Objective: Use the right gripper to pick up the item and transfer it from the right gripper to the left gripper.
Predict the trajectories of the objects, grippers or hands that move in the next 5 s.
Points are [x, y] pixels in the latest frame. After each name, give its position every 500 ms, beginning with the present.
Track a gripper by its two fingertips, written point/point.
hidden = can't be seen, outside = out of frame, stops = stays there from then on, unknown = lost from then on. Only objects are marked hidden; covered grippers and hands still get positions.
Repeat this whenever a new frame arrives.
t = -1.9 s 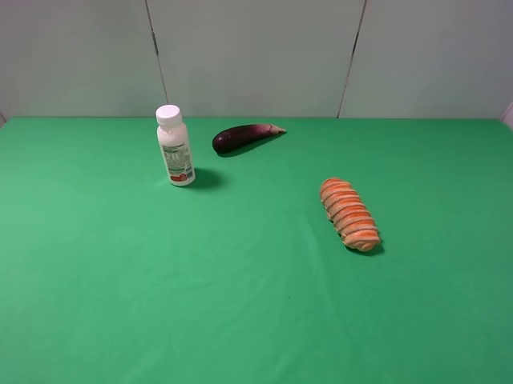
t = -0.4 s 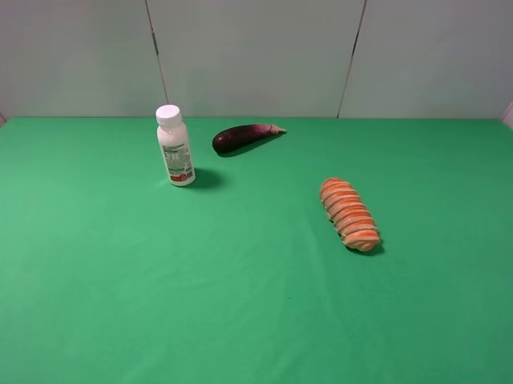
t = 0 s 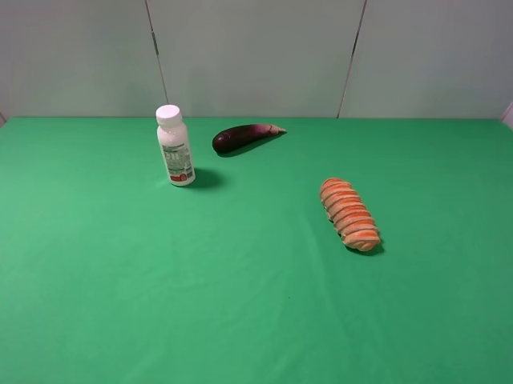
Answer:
orange ridged bread roll: [350, 214] [350, 214] [350, 214] [350, 214] [350, 214] [350, 214] [351, 214] [351, 214] [352, 213] [351, 195] [338, 139]
right gripper: outside [422, 186]/[494, 179] [360, 194]/[420, 182] [338, 212]/[392, 204] [335, 222]/[388, 213] [333, 232]/[384, 223] [336, 236]/[379, 226] [345, 231]/[368, 224] [349, 229]/[366, 223] [349, 212]/[366, 204] [340, 159]/[355, 147]

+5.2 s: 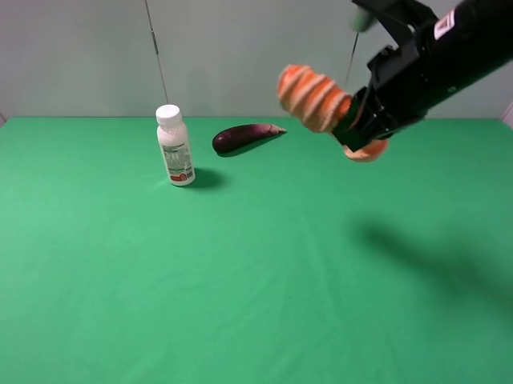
orange ridged bread roll: [332, 112] [230, 117] [221, 141] [227, 151] [223, 151] [220, 151] [220, 151] [220, 151] [219, 149] [216, 145] [212, 123]
left gripper: outside outside outside outside outside outside outside [67, 120]/[69, 127] [108, 102]/[119, 154] [107, 83]/[128, 170] [120, 66]/[148, 144]
right gripper: [335, 134]/[350, 120] [246, 141]/[256, 124] [236, 158]/[244, 142] [239, 170]/[248, 152] [235, 169]/[244, 152] [233, 168]/[242, 151] [232, 168]/[241, 151] [232, 168]/[241, 151] [231, 167]/[240, 149] [228, 163]/[237, 145] [225, 141]/[234, 124]

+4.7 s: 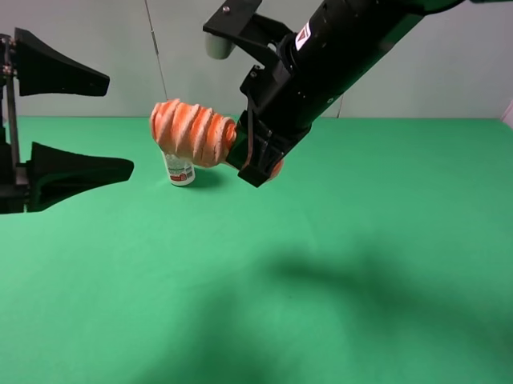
orange ridged bread roll: [215, 142] [211, 109] [211, 110] [214, 114] [217, 118] [218, 126] stops
left gripper: [107, 86]/[131, 170] [129, 51]/[160, 126] [130, 36]/[162, 118] [135, 33]/[166, 114] [156, 51]/[180, 119] [170, 63]/[186, 128] [173, 79]/[185, 146] [175, 90]/[190, 159] [181, 91]/[196, 159] [193, 80]/[207, 146] [205, 82]/[217, 147]
right gripper: [227, 160]/[236, 142] [224, 128]/[232, 110] [225, 130]/[233, 112] [227, 133]/[235, 116] [231, 136]/[239, 118] [236, 142]/[243, 124] stops

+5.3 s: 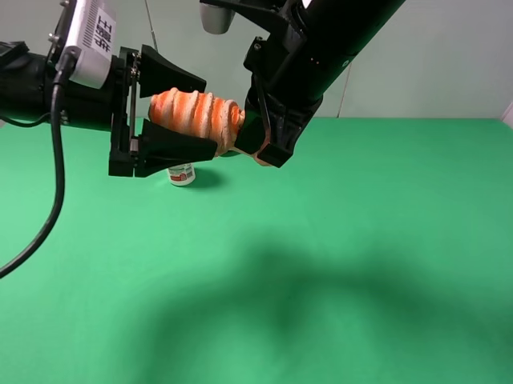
orange ridged bread roll: [217, 130] [218, 122] [218, 114] [219, 106] [221, 99] [222, 95] [223, 93] [223, 93] [221, 93] stops
left gripper: [204, 88]/[216, 150] [210, 99]/[219, 136] [214, 104]/[220, 124] [214, 98]/[219, 115] [213, 93]/[219, 110] [212, 89]/[218, 106] [212, 86]/[217, 103] stops
right gripper: [236, 146]/[242, 128] [236, 142]/[243, 124] [236, 138]/[243, 120] [233, 146]/[245, 106] [242, 137]/[260, 87] [284, 108]/[304, 66] [398, 87]/[423, 49] [467, 110]/[489, 100] outside outside outside

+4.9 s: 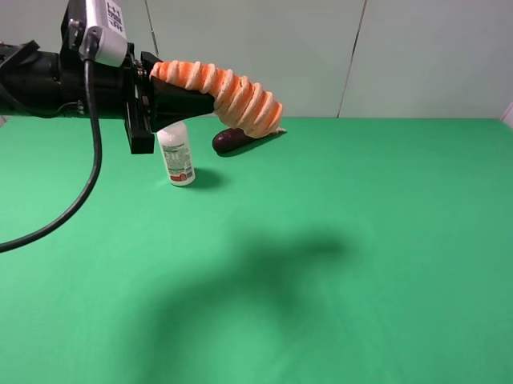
orange ridged bread roll: [218, 94] [218, 93] [218, 93] [217, 93] [216, 94] [188, 93] [97, 74] [40, 76] [31, 103] [52, 128] [69, 148]
left gripper: [208, 88]/[214, 104] [208, 88]/[214, 104] [208, 87]/[214, 103] [207, 87]/[213, 103] [206, 88]/[212, 104] [183, 87]/[186, 102] [100, 70]/[102, 84] [43, 74]/[47, 87] [31, 103]/[45, 112] [52, 126]/[68, 134] [66, 144]/[84, 150]

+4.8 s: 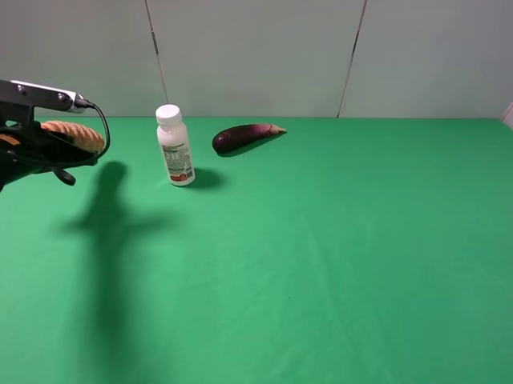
orange ridged bread roll: [64, 142] [77, 156] [89, 172] [97, 183] [98, 186] [99, 188] stops
left gripper: [63, 140]/[80, 146] [72, 150]/[89, 154] [83, 163]/[100, 166] [86, 167]/[103, 171] [77, 154]/[91, 158] [68, 141]/[80, 146] [63, 133]/[73, 138] outside outside outside outside

